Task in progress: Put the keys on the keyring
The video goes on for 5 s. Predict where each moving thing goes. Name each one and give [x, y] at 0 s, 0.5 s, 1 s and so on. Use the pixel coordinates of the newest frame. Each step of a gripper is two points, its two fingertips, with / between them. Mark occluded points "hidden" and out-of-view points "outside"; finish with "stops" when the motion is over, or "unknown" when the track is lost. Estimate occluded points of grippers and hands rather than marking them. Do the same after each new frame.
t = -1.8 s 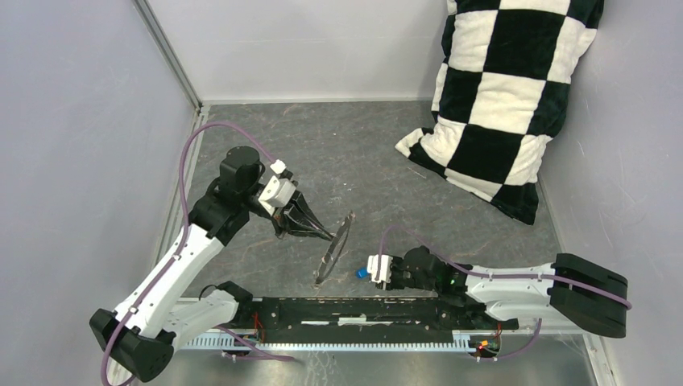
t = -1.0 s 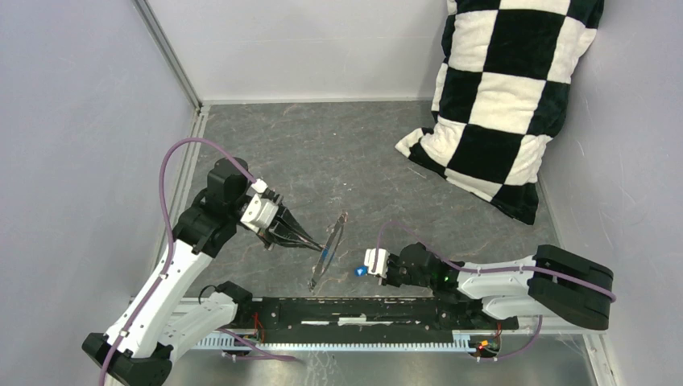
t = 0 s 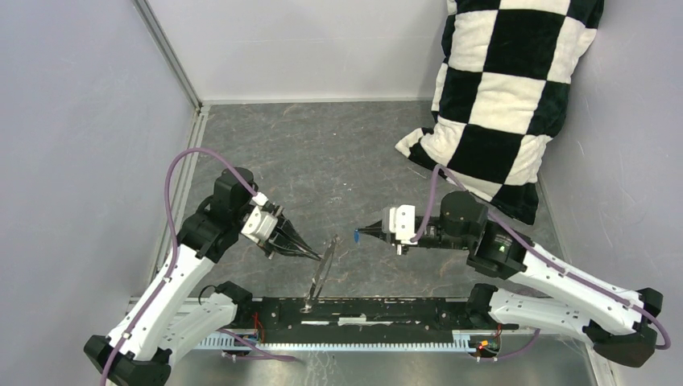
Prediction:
large metal keyring: [321, 272] [334, 235] [334, 231] [335, 229] [334, 229] [333, 232] [331, 236] stops
key with blue tag: [356, 235] [349, 235] [346, 223] [342, 223] [340, 223] [339, 224] [337, 224] [336, 225] [337, 226] stops
robot's left gripper: [321, 258]/[321, 258] [327, 232]/[327, 232] [331, 220]/[331, 220] [331, 221]/[331, 221] [331, 222]/[331, 222] [330, 223]/[330, 223] [329, 224]/[329, 224] [329, 225]/[329, 225] stops
robot's right gripper: [358, 230]/[358, 230] [352, 229]/[352, 229] [348, 218]/[348, 218] [347, 218]/[347, 218] [343, 221]/[343, 221] [342, 223]/[342, 223] [342, 223]/[342, 223] [341, 223]/[341, 223] [341, 222]/[341, 222] [338, 221]/[338, 221] [332, 219]/[332, 219]

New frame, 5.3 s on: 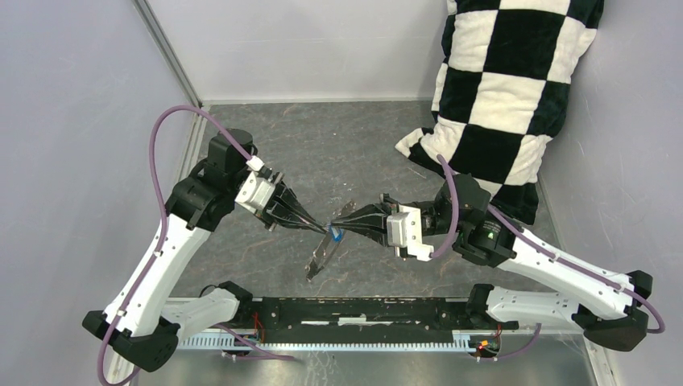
key with blue tag: [336, 234] [336, 231] [336, 231] [336, 233] [335, 232] [336, 235] [334, 233] [332, 233] [334, 235] [342, 272] [348, 297]
robot's right gripper: [332, 222]/[332, 222] [342, 224]/[342, 224] [338, 228]/[338, 228] [338, 229]/[338, 229] [338, 234]/[338, 234] [337, 236]/[337, 236] [335, 234]/[335, 234] [333, 232]/[333, 232] [334, 225]/[334, 225] [345, 227]/[345, 227] [368, 272]/[368, 251]

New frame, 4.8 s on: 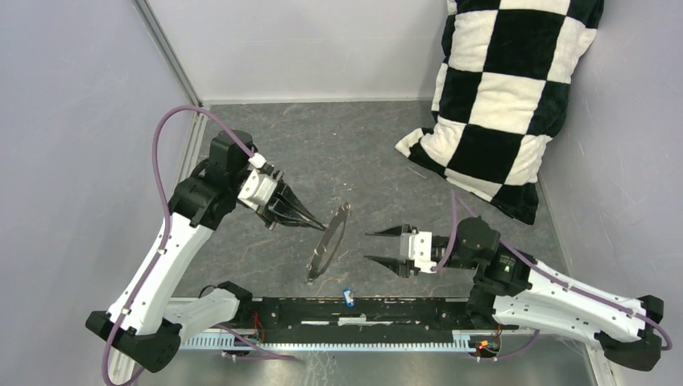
large metal keyring: [329, 242] [329, 239] [327, 234] [319, 246] [324, 237] [321, 207] [313, 242] [310, 257] [313, 252] [318, 242] [317, 245]
robot's left gripper: [326, 227]/[326, 227] [322, 228]/[322, 228] [319, 226]/[319, 226] [318, 233]/[318, 233] [325, 239]/[325, 239] [322, 194]/[322, 194] [308, 234]/[308, 234] [308, 236]/[308, 236] [310, 239]/[310, 239] stops
robot's right gripper: [363, 255]/[364, 235] [370, 297]/[370, 277] [355, 300]/[355, 287] [349, 285]/[352, 266] [326, 237]/[333, 217] [322, 214]/[328, 195] [317, 233]/[319, 218] [315, 231]/[315, 223] [309, 238]/[310, 227] [312, 244]/[312, 237] [310, 239]/[310, 239]

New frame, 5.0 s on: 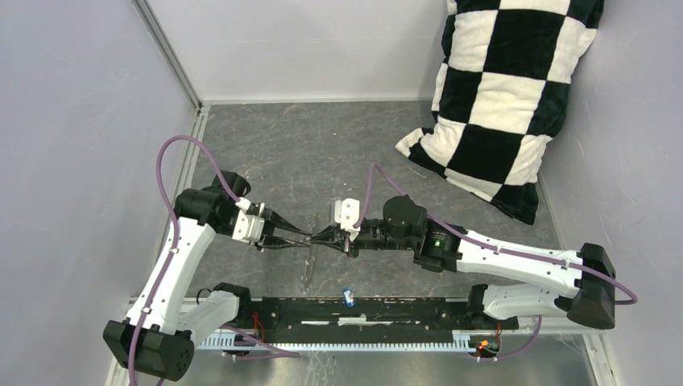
large metal keyring: [317, 248] [323, 242] [330, 241] [330, 242] [323, 251] [315, 249] stops
robot's left gripper: [311, 236]/[309, 244] [312, 239]/[310, 248] [311, 238]/[309, 247] [309, 233]/[308, 243] [310, 216]/[305, 251] [309, 225]/[307, 240] [310, 226]/[307, 243] [309, 232]/[308, 239] stops

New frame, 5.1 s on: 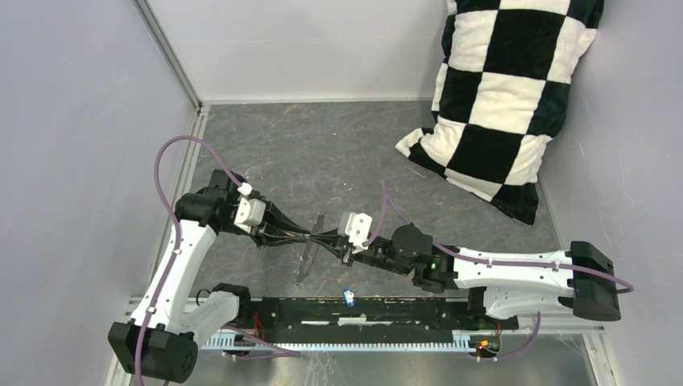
robot's right gripper: [309, 236]/[309, 236] [308, 237]/[308, 237] [310, 242]/[314, 231] [349, 261]/[354, 244] [355, 299]/[357, 284] [351, 303]/[352, 294] [348, 298]/[348, 289] [347, 294]/[347, 286] [347, 295]/[347, 291] [346, 283]/[346, 283] [347, 290]/[348, 279]

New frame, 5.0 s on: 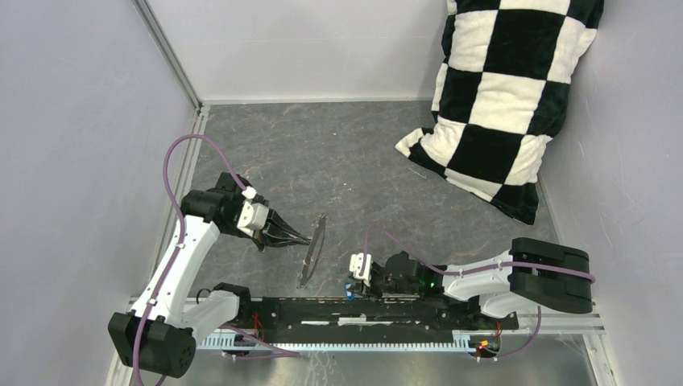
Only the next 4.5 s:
key with blue tag: [349, 290] [348, 289] [348, 289] [348, 288] [349, 287] [348, 286] [344, 288] [344, 270] [341, 252] [339, 234]
robot's right gripper: [347, 289]/[348, 279] [349, 289]/[350, 284] [346, 286]/[347, 279] [346, 289]/[347, 279] [347, 286]/[348, 280] [347, 280]/[347, 279] [345, 280]/[345, 280] [335, 250]/[335, 250] [341, 233]/[341, 233] [339, 228]/[339, 228]

